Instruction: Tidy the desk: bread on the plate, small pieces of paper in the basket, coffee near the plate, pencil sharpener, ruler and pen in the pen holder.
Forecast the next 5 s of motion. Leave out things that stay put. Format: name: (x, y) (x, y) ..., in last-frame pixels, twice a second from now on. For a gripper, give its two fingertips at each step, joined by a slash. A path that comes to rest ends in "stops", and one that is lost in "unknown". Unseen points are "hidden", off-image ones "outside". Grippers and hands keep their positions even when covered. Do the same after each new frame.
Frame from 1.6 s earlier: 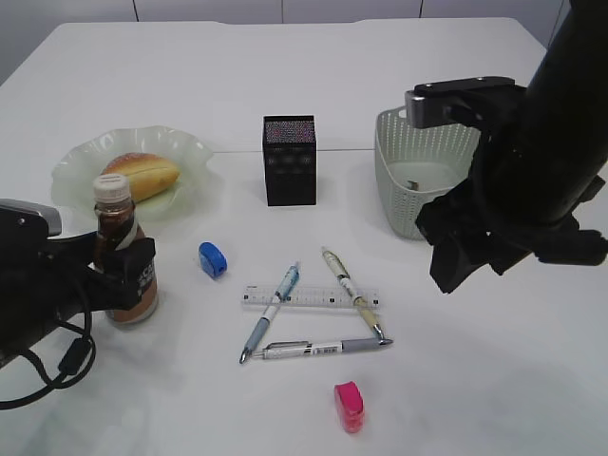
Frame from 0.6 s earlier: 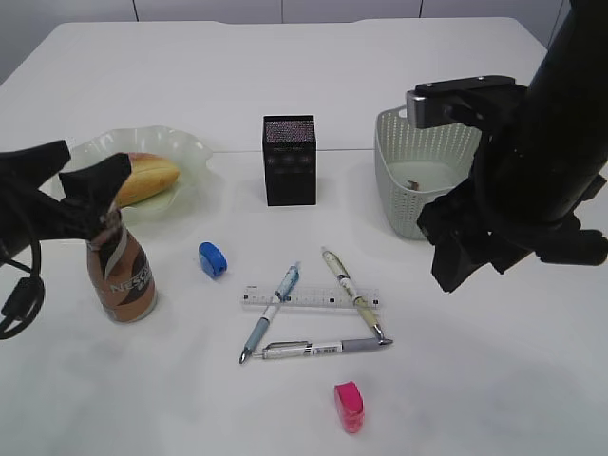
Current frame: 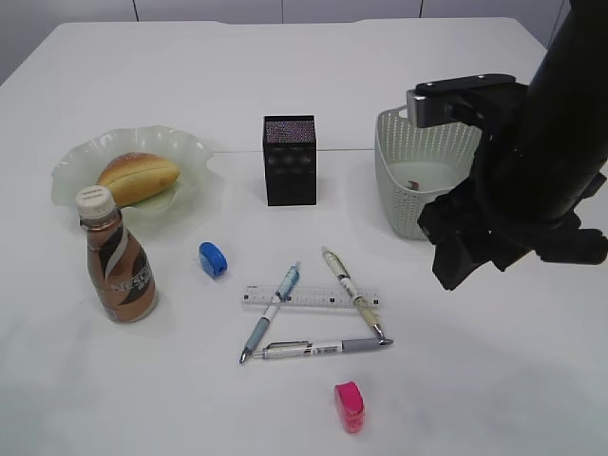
robot's right gripper: (445, 279)/(489, 263) (444, 278)/(488, 262) (426, 244)/(470, 232) (294, 186)/(336, 177) (204, 188)/(244, 177) (199, 231)/(237, 220) (193, 244)/(230, 234) (188, 241)/(223, 232) (193, 249)/(227, 240) (199, 259)/(227, 252) (206, 257)/(221, 253)

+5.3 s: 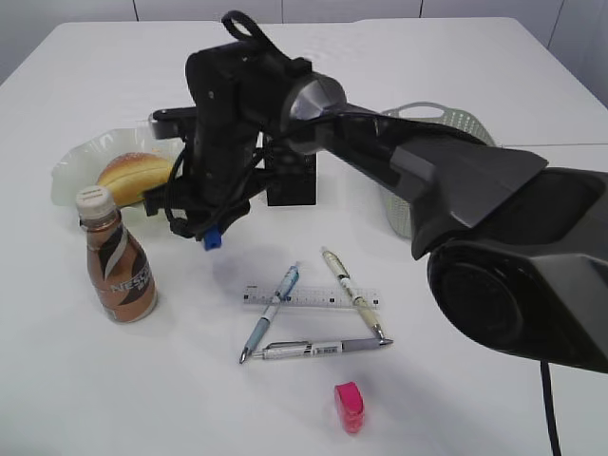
blue pencil sharpener: (210, 235) (214, 151) (283, 94) (315, 93) (312, 116) (303, 130) hidden hidden hidden hidden hidden
robot's right gripper: (199, 228)/(214, 224) (196, 139)/(212, 138) (287, 76)/(302, 77) (310, 81)/(325, 80) (305, 111)/(319, 110) (294, 127)/(307, 127) (289, 126)/(309, 126) (290, 125)/(314, 125) (293, 60)/(319, 62) (329, 84)/(359, 83) (358, 213)/(390, 204)

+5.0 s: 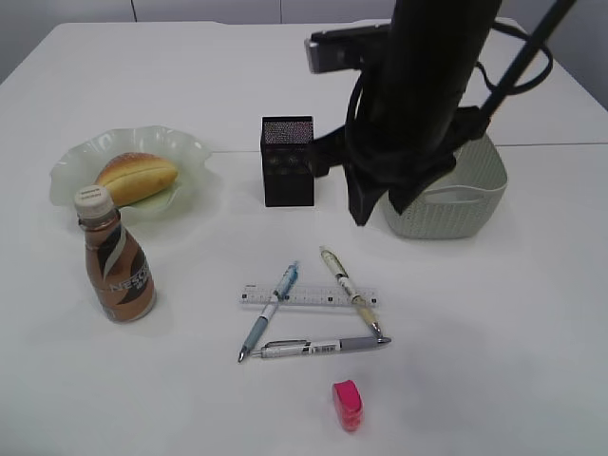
pink pencil sharpener: (349, 406) (349, 406) (349, 406) (349, 406) (349, 406) (349, 406) (353, 407) (348, 343) (357, 194) (339, 151) (314, 131)
robot's right gripper: (358, 213)/(390, 204) (374, 370)/(410, 356) (309, 362)/(348, 361) (308, 389)/(358, 384) (319, 404)/(368, 397) (327, 412)/(369, 404) (338, 410)/(359, 406) (322, 355)/(342, 353) (348, 195)/(366, 198) (334, 86)/(351, 89) (300, 108)/(315, 111)

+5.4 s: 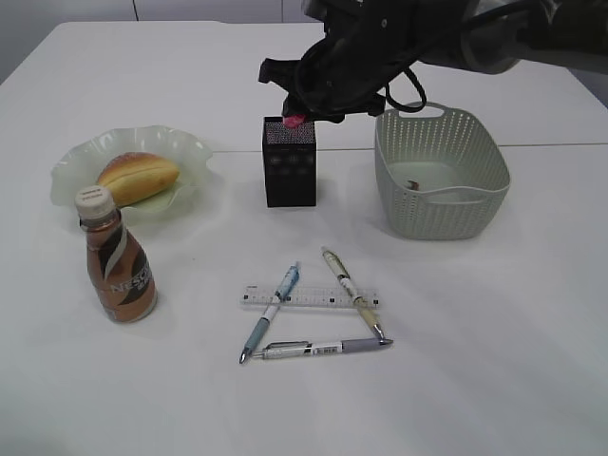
robot's right gripper: (290, 109)/(304, 113) (285, 104)/(299, 109) (282, 114)/(299, 120) (279, 121)/(302, 129) (307, 123)/(333, 122) (304, 126)/(330, 118) (343, 226)/(364, 210) (354, 258)/(356, 234) (318, 294)/(316, 264) (306, 308)/(304, 278) (296, 311)/(296, 280)

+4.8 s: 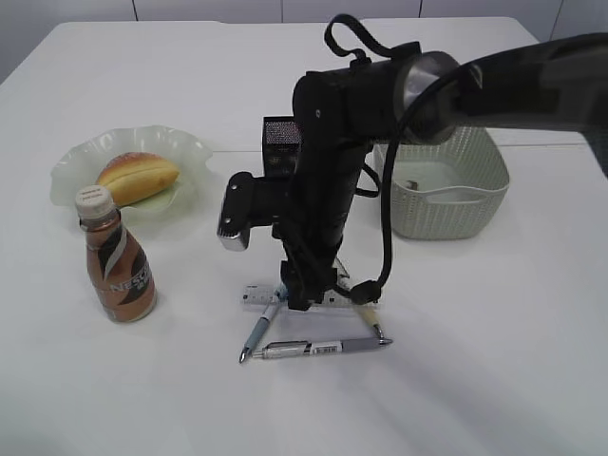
clear plastic ruler: (311, 297) (311, 297) (311, 297) (306, 285) (295, 256) (285, 225) (283, 120) (278, 50) (268, 70) (271, 113) (277, 151)
robot's right gripper: (297, 302)/(297, 271) (300, 308)/(300, 278) (307, 311)/(307, 281) (308, 315)/(309, 287) (308, 309)/(308, 291) (284, 237)/(289, 219) (277, 61)/(289, 51) (271, 55)/(285, 46) (265, 76)/(278, 68) (265, 105)/(282, 95) (267, 76)/(286, 71)

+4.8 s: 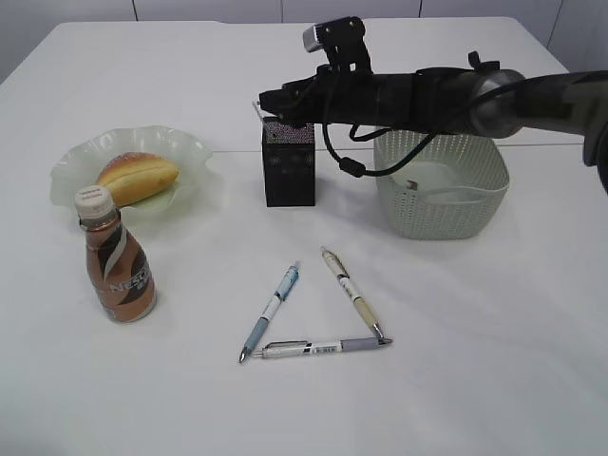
cream-yellow pen: (353, 294) (353, 294) (353, 294) (353, 294) (353, 294) (353, 294) (353, 294) (353, 294) (352, 295) (351, 295) (319, 206)
robot's right gripper: (266, 99)/(285, 92) (281, 62)/(303, 58) (312, 145)/(340, 132) (318, 206)/(348, 198) (325, 260)/(353, 250) (327, 270)/(354, 260) (330, 274)/(357, 263) (331, 280)/(357, 269) (333, 284)/(348, 278) (333, 282)/(339, 279) (297, 165)/(303, 163)

